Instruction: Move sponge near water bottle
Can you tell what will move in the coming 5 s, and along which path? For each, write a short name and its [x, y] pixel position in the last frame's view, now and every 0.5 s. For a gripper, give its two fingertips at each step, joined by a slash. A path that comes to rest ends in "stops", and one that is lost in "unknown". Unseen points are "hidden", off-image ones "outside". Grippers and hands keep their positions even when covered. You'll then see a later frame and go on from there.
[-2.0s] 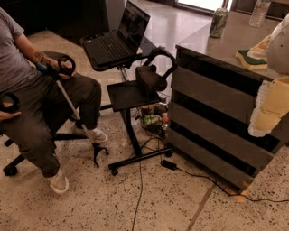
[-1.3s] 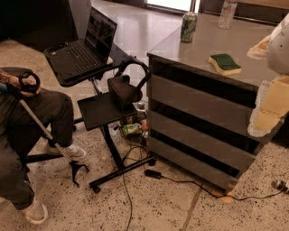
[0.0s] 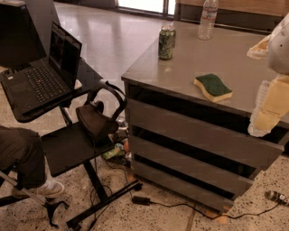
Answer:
green and yellow sponge: [213, 88] [176, 87] [179, 101] [169, 117] [158, 134] [151, 145] stops
robot gripper: [247, 54]/[253, 133] [248, 54]/[253, 133] [248, 54]/[253, 133] [248, 54]/[253, 133] [248, 54]/[253, 133] [250, 56]/[254, 136] [256, 63]/[259, 144] [261, 88]/[255, 179] [253, 106]/[239, 194] [239, 114]/[221, 196] [230, 107]/[210, 185]

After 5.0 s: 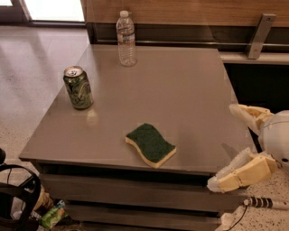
robot gripper: [230, 107]/[210, 185] [223, 110]/[204, 187] [201, 116]/[188, 189] [191, 116]/[179, 187] [180, 116]/[170, 184] [173, 118]/[163, 180] [172, 124]/[160, 173] [170, 129]/[159, 169] [167, 133]/[158, 168] [164, 135]/[158, 167] [163, 136]/[158, 167]

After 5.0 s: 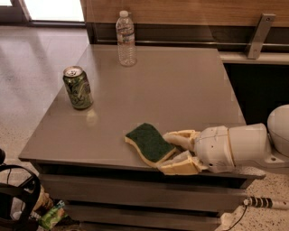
green and yellow sponge: [150, 144] [150, 144] [150, 144] [150, 144] [150, 144] [150, 144] [150, 144] [148, 143] [147, 143] [147, 138] [148, 132]
robot gripper: [163, 136]/[158, 167] [163, 136]/[158, 167] [168, 130]/[161, 180] [172, 122]/[162, 191] [171, 116]/[157, 185] [168, 115]/[152, 183] [157, 123]/[145, 169] [153, 127]/[144, 161] [152, 127]/[143, 159] [152, 122]/[143, 154] [153, 116]/[143, 148]

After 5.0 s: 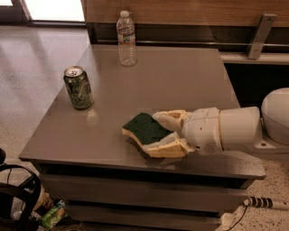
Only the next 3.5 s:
green and yellow sponge: [148, 132] [148, 103] [145, 69] [150, 59] [156, 48] [159, 42] [160, 45] [160, 47]
robot gripper: [153, 116]/[143, 148] [154, 88]/[144, 117] [152, 55]/[143, 80] [158, 47]/[148, 68] [164, 39]/[153, 57] [168, 34]/[156, 50] [168, 37]/[155, 53] [168, 39]/[155, 55]

